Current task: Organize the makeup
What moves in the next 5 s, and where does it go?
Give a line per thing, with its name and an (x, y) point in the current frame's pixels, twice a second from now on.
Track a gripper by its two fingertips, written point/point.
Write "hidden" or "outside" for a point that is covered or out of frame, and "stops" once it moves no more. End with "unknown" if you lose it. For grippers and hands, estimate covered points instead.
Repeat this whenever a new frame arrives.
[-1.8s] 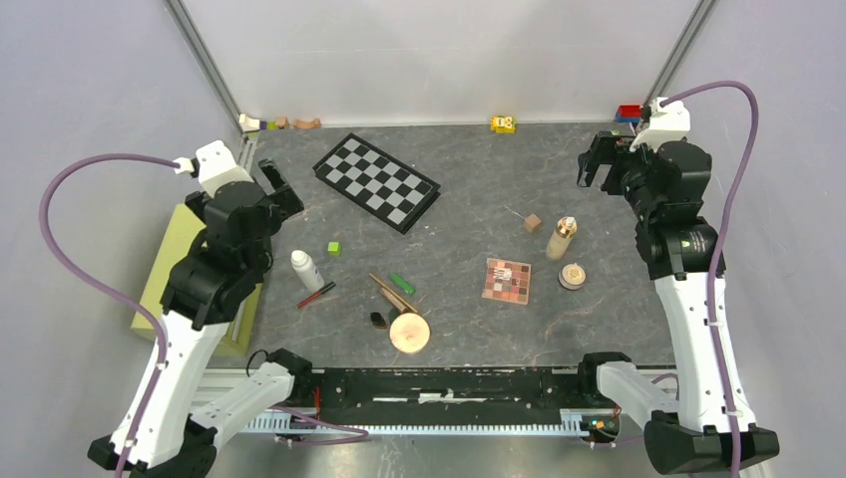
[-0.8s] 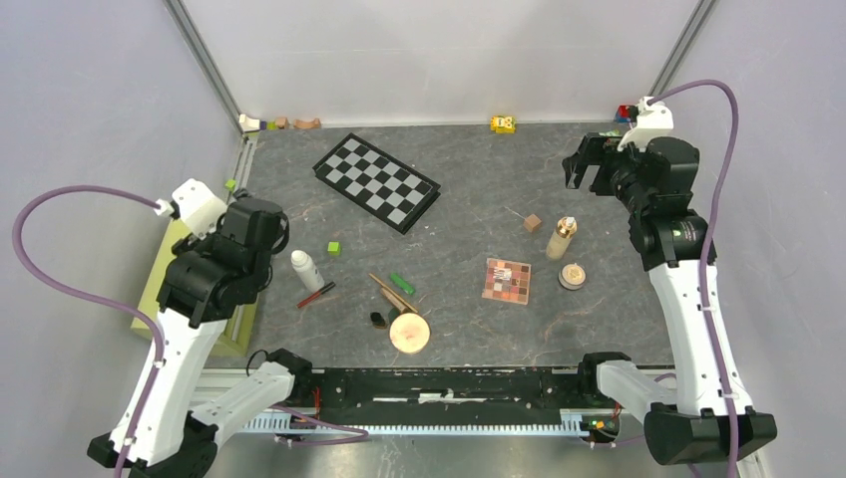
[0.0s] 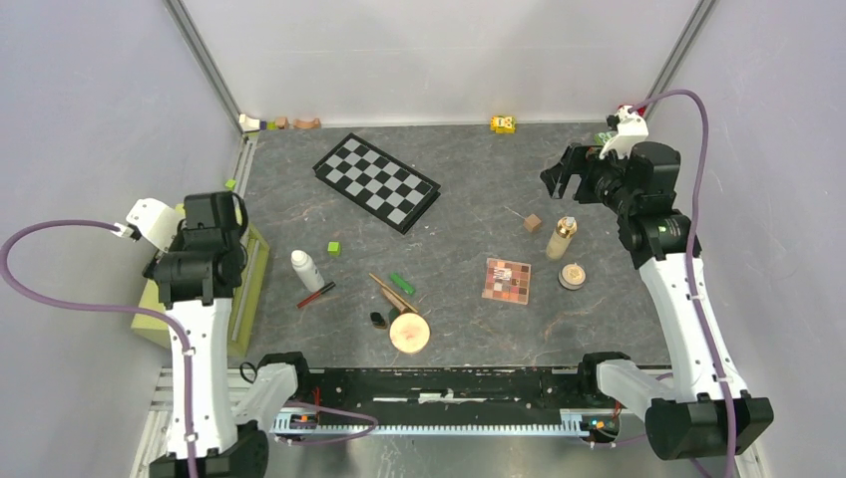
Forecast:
yellow-green drawer box: (201, 279) (201, 279) (201, 279) (201, 279) (204, 272) (215, 247) (242, 198) (247, 194) (247, 194) (247, 194) (274, 183)
robot's left gripper: (191, 277)/(215, 235) (170, 295)/(186, 250) (162, 326)/(170, 279) (161, 345)/(164, 300) (165, 331)/(170, 287) (176, 290)/(190, 250) (230, 234)/(255, 205) (224, 214)/(256, 187) (179, 223)/(206, 191) (195, 215)/(221, 187) (237, 200)/(265, 177)
robot's right gripper: (544, 173)/(580, 172) (524, 179)/(559, 175) (488, 207)/(520, 196) (474, 219)/(506, 204) (473, 215)/(506, 199) (478, 212)/(512, 196) (463, 210)/(494, 193) (453, 215)/(481, 198) stops

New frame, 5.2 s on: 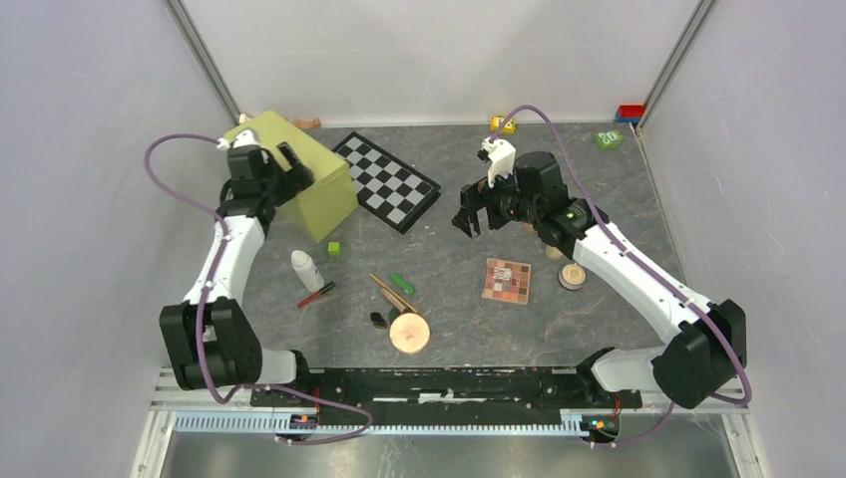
yellow-green drawer box: (291, 176) (311, 162) (315, 160) (315, 160) (315, 160) (315, 160) (315, 160) (315, 160) (315, 160) (323, 162) (354, 169)
black and white chessboard: (377, 182) (410, 158) (419, 153) stops
robot's left gripper: (283, 191)/(312, 173) (351, 187)/(382, 177) (241, 155)/(273, 135) (222, 169)/(249, 148) (232, 172)/(256, 152) (203, 179)/(219, 155) (197, 165)/(206, 144) (225, 139)/(236, 118) (243, 141)/(254, 120) (265, 140)/(274, 125) (303, 144)/(314, 133)

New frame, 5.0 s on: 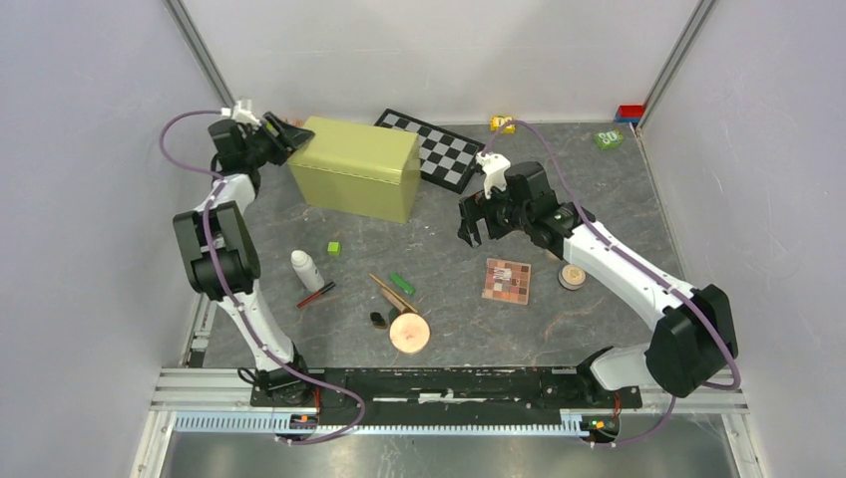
yellow-green drawer box: (354, 169) (374, 174) (389, 177) (405, 181) (420, 185) (424, 185) stops
black and white chessboard: (423, 151) (423, 151) (423, 151) (423, 151) (423, 151) (429, 145) (439, 136) stops
robot's left gripper: (304, 144)/(315, 133) (379, 157)/(391, 150) (337, 135)/(357, 124) (360, 199)/(379, 193) (356, 206)/(376, 198) (367, 183)/(386, 175) (379, 169)/(398, 163) (379, 159)/(401, 154) (383, 162)/(405, 159) (399, 167)/(420, 165) (400, 165)/(421, 164)
robot's right gripper: (460, 232)/(489, 216) (489, 209)/(524, 201) (505, 182)/(539, 182) (488, 161)/(515, 161) (462, 130)/(484, 130) (457, 167)/(476, 164) (444, 221)/(462, 214) (451, 215)/(472, 211) (472, 199)/(492, 205) (462, 192)/(473, 199) (462, 170)/(464, 177)

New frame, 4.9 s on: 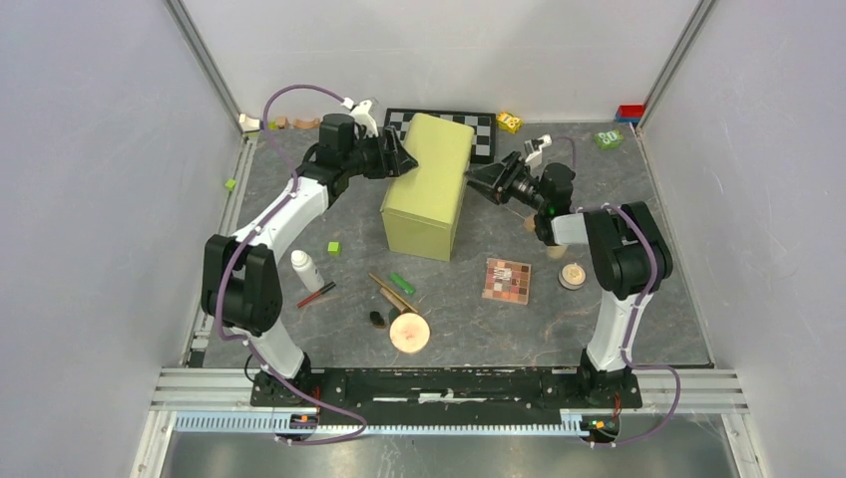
robot's right gripper: (464, 176)/(467, 184) (463, 169)/(465, 176) (469, 168)/(478, 174) (481, 168)/(492, 174) (459, 168)/(473, 172) (473, 169)/(484, 174) (477, 152)/(482, 160) (477, 161)/(479, 170) (465, 162)/(467, 171) stops

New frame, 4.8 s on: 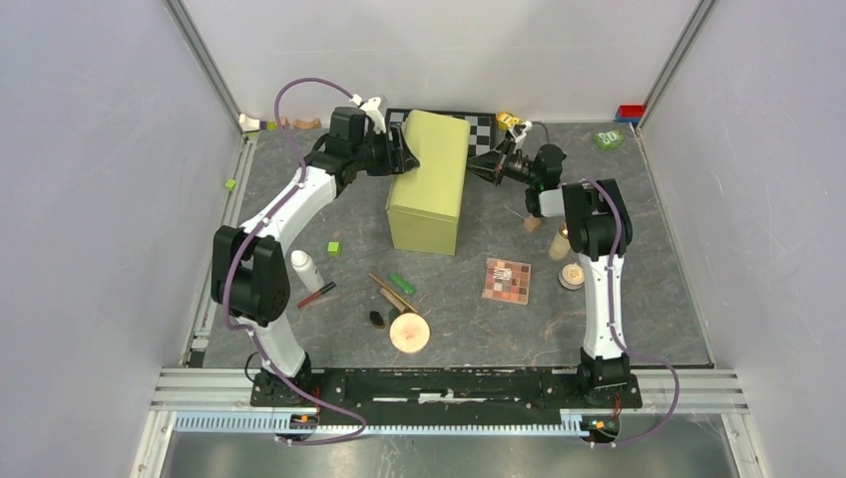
robot's right gripper: (461, 165)/(461, 165) (475, 166)/(475, 166) (488, 167)/(488, 167) (498, 175)/(498, 177) (472, 174)/(474, 177) (475, 180)/(477, 184) (481, 179)/(485, 183) (480, 169)/(481, 174) (475, 176)/(477, 181) (474, 162)/(474, 167) (474, 164)/(474, 168)

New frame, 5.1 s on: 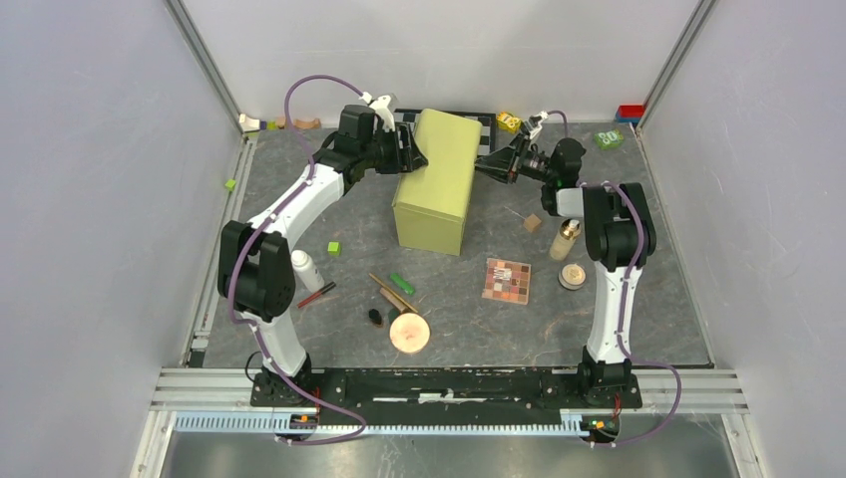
yellow-green drawer box: (436, 181) (432, 180) (417, 180) (398, 182) (383, 183) (381, 184) (381, 184) (381, 184) (381, 184) (390, 185) (399, 187)
robot's left gripper: (408, 164)/(428, 163) (409, 164)/(428, 163) (388, 165)/(409, 163) (350, 164)/(372, 160) (349, 164)/(371, 160) (350, 165)/(371, 161) (350, 165)/(371, 161) (350, 165)/(371, 161) (351, 165)/(372, 161) (354, 164)/(375, 161) (367, 165)/(388, 163)
robot's right gripper: (474, 164)/(474, 168) (474, 160)/(476, 164) (453, 157)/(456, 160) (414, 162)/(419, 165) (432, 183)/(445, 188) (429, 184)/(439, 190) (418, 178)/(424, 185) (413, 178)/(418, 186) (412, 177)/(412, 179) (420, 180)/(420, 180) (436, 183)/(436, 184)

